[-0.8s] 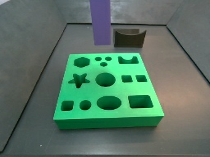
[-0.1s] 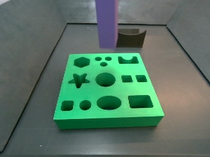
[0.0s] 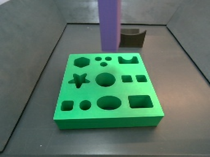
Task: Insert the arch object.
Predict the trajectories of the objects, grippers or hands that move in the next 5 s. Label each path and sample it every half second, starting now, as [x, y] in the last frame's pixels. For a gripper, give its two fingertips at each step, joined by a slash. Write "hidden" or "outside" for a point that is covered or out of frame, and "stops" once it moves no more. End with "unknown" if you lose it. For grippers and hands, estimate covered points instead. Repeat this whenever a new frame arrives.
purple arch peg: [110, 18] [119, 21] [127, 24] [129, 27] [133, 33] [135, 36] [136, 35] [135, 34] [132, 34] [131, 37] [130, 45]
gripper: outside [132, 8]/[116, 6] [137, 17]/[124, 14] [134, 19]/[126, 13] [137, 31]/[133, 24] [136, 28]/[132, 21] [138, 28]/[134, 22] [139, 27]/[135, 21] [134, 25]/[131, 20] [136, 31]/[133, 25] [133, 39]/[131, 33]

